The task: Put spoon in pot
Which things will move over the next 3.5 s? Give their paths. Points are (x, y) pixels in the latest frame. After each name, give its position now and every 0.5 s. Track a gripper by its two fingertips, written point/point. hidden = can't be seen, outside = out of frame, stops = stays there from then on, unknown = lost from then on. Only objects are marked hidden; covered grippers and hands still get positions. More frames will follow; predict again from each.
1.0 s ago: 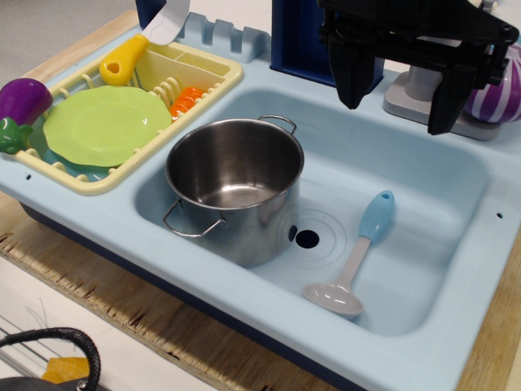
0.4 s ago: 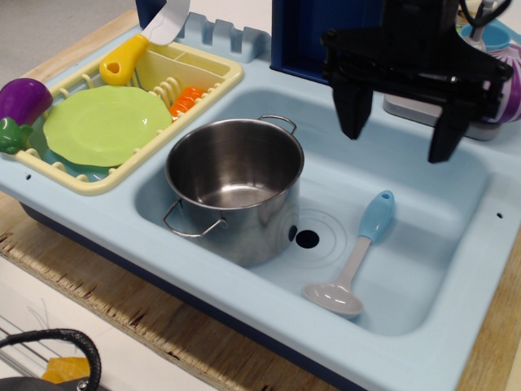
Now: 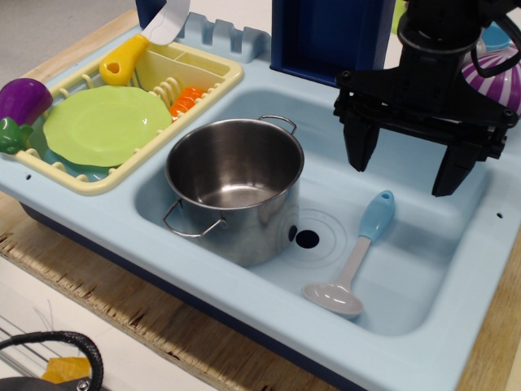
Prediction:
gray spoon with blue handle: (354, 261) (354, 261) (354, 261) (353, 261) (351, 261) (363, 257) (382, 205) (344, 156)
steel pot: (235, 188) (235, 188) (235, 188) (235, 189) (234, 190) (222, 198) stops
black robot gripper: (361, 170)/(438, 195) (352, 182)/(428, 204) (339, 195)/(412, 215) (340, 209)/(403, 225) (342, 221)/(391, 232) (358, 226)/(393, 235) (376, 171)/(414, 183) (342, 118)/(380, 130)

